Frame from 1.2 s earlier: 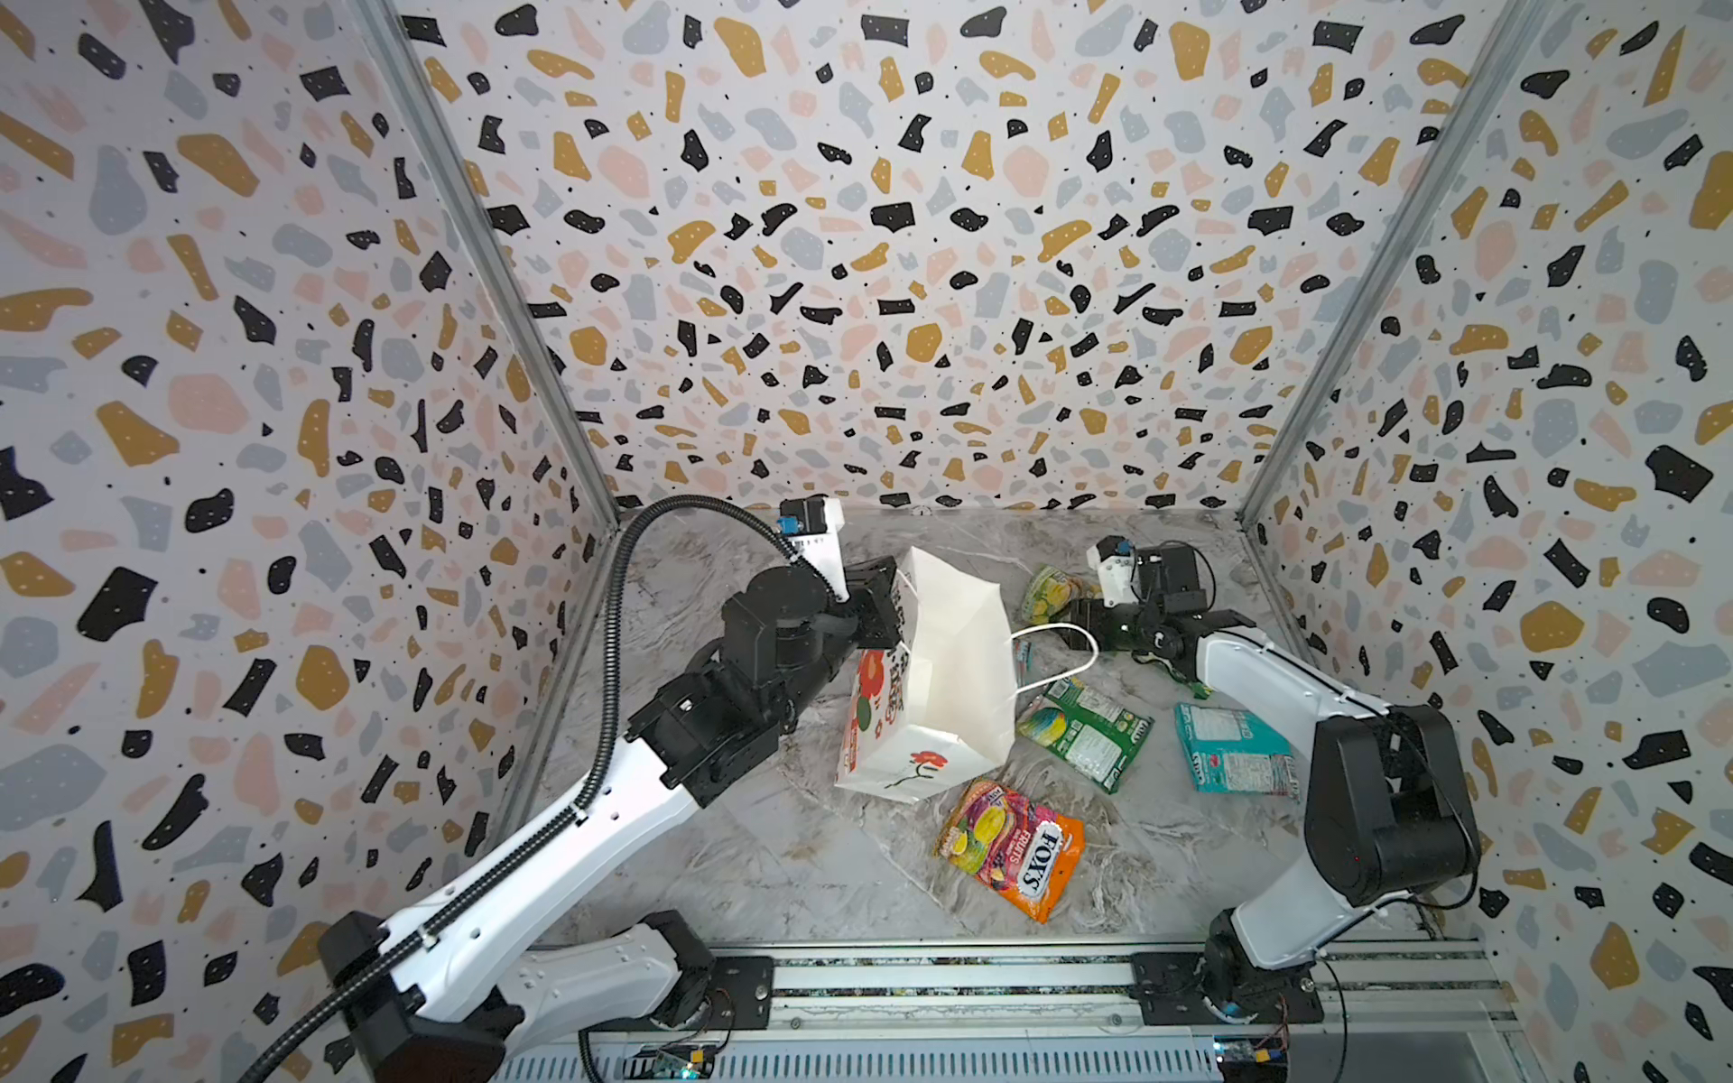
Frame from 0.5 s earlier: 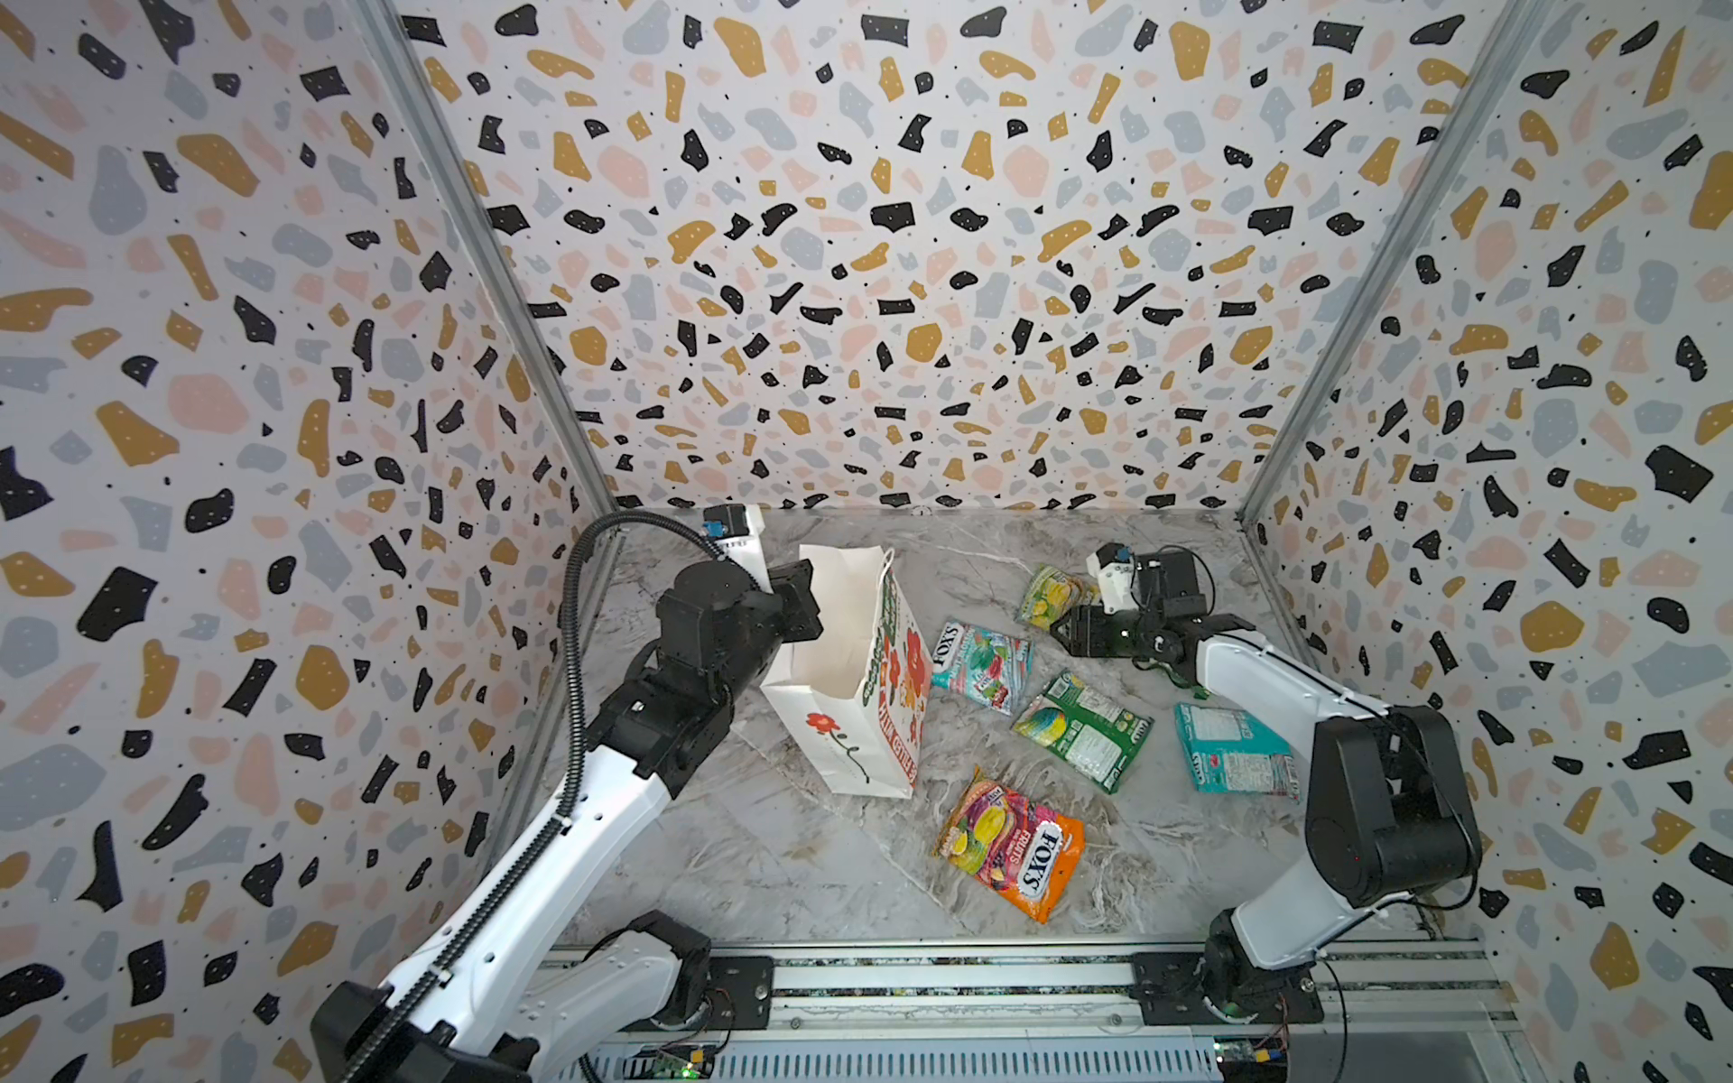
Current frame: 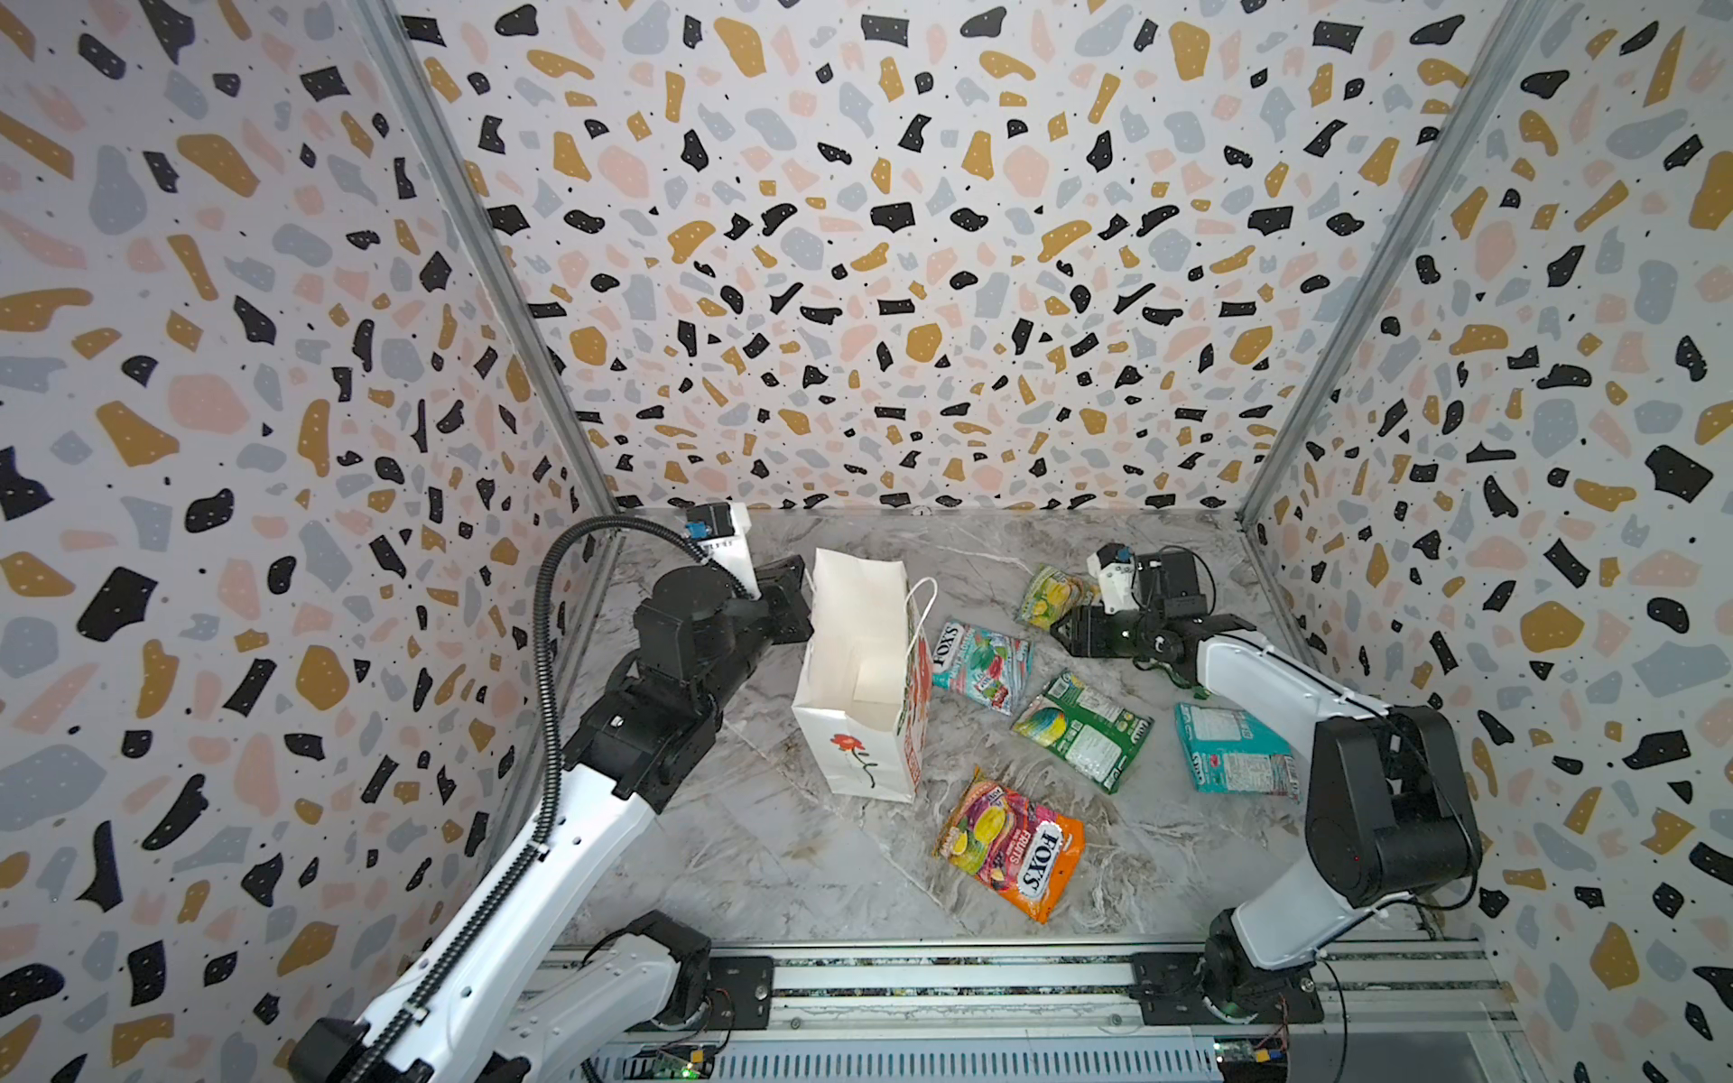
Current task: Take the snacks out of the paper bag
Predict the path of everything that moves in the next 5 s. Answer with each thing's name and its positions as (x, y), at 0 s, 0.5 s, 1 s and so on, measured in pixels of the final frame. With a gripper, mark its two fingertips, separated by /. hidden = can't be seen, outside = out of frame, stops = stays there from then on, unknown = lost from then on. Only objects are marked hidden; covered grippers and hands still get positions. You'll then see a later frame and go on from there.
white paper bag with red flowers: (864, 677) (859, 674) (831, 684) (858, 659) (890, 618) (866, 634) stops
robot's left gripper: (802, 562)/(802, 562) (794, 557)/(794, 557) (797, 561)/(797, 560) (837, 525)/(837, 525) (859, 503)/(860, 503) (832, 509)/(832, 509) (768, 503)/(835, 497) (572, 541)/(660, 500) (594, 678)/(666, 632) (630, 694)/(702, 665) (643, 677)/(714, 659)
robot's right gripper: (1053, 624)/(1084, 625) (1054, 626)/(1084, 627) (1053, 626)/(1084, 627) (1055, 627)/(1085, 628) (1045, 625)/(1073, 626) (1002, 638)/(1026, 639) (1008, 631)/(1034, 632) (1125, 624)/(1165, 633) (1179, 657)/(1223, 672) (1184, 657)/(1231, 671) (1168, 653)/(1216, 661)

